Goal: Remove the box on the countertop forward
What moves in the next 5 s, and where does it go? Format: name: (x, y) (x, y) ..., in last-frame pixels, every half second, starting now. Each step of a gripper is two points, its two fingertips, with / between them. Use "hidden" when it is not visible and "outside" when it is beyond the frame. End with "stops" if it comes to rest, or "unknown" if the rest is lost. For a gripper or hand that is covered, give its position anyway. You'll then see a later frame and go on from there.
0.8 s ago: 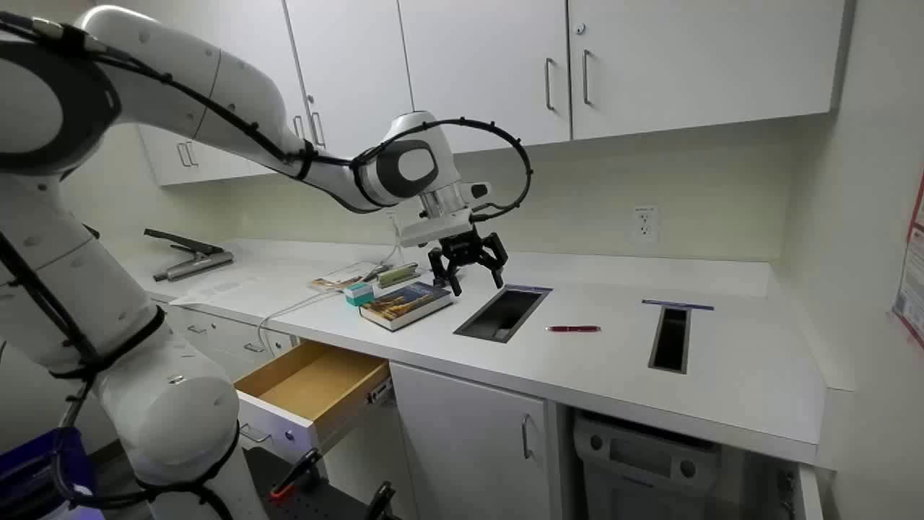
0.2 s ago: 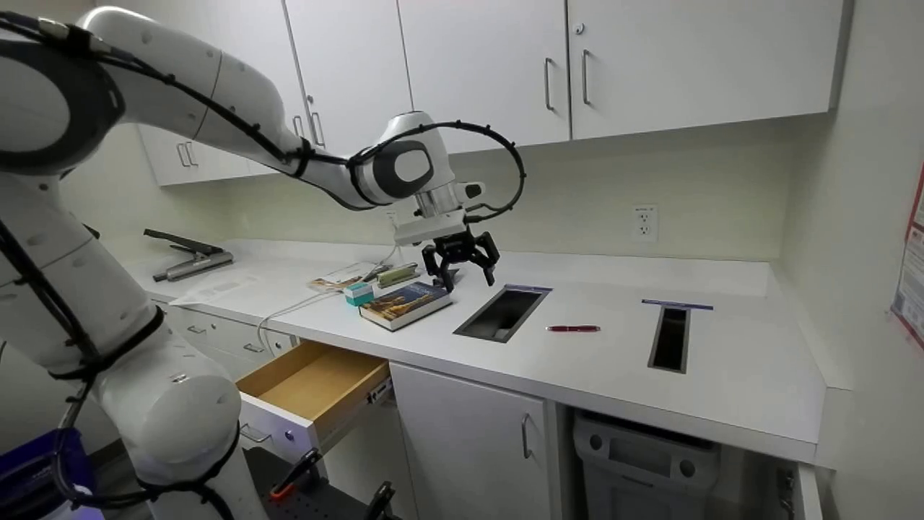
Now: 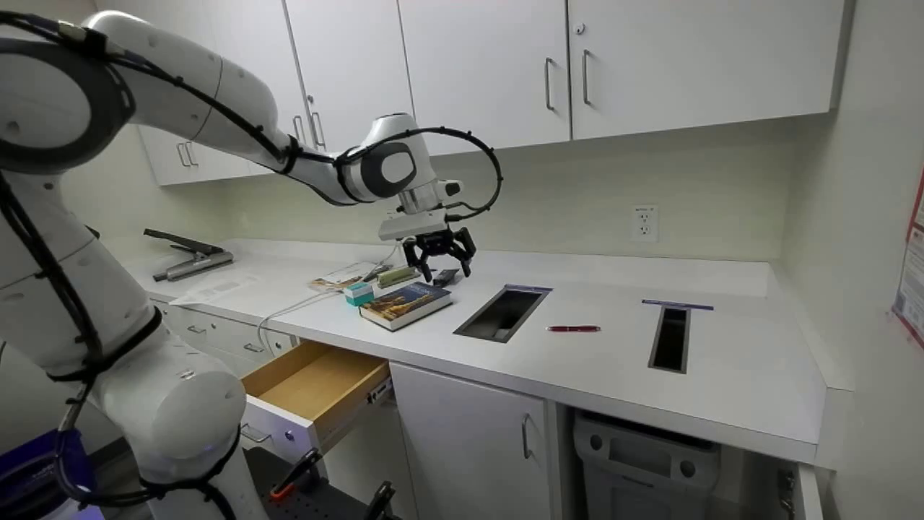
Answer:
gripper: (468, 275)/(432, 281) (404, 250)/(373, 254) (379, 251)/(349, 254) (383, 252)/(356, 251) (373, 256)/(353, 250) (366, 262)/(347, 258) (372, 268)/(356, 264) (378, 274)/(373, 273) (374, 277)/(374, 277) (367, 277)/(366, 277) (360, 279)/(360, 279)

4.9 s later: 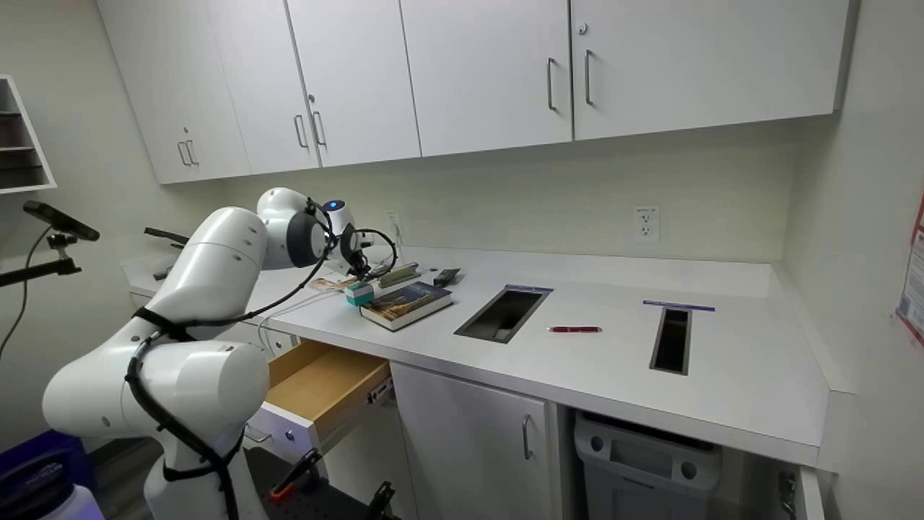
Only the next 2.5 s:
small teal and white box: (358, 293) (358, 293) (359, 294) (350, 299) (340, 304) (331, 308)
gripper: (361, 278)/(361, 278) (357, 282)/(357, 282) (358, 284)/(358, 284) (351, 288)/(351, 288) (332, 295)/(332, 295) (325, 298)/(325, 298)

